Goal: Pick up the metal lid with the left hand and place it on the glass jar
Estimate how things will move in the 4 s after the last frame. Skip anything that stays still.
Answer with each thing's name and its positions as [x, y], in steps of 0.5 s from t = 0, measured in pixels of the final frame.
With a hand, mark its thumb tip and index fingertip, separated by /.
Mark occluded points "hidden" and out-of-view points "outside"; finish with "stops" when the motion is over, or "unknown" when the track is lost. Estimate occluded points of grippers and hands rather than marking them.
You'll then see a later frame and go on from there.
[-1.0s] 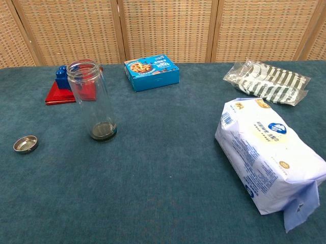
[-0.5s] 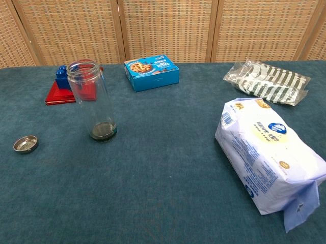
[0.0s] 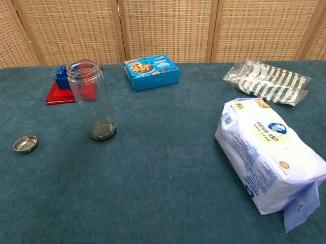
round metal lid: [25, 144] [25, 144] [25, 144] [27, 144] [15, 87] [40, 48] [82, 57] [80, 65] [83, 72]
left robot hand: outside [8, 135]/[14, 127] [18, 143]/[24, 135] [23, 137]/[24, 136] [7, 78]/[10, 77] [34, 36]/[36, 37] [78, 45]/[80, 45] [73, 51]/[74, 45] [61, 44]/[58, 15]

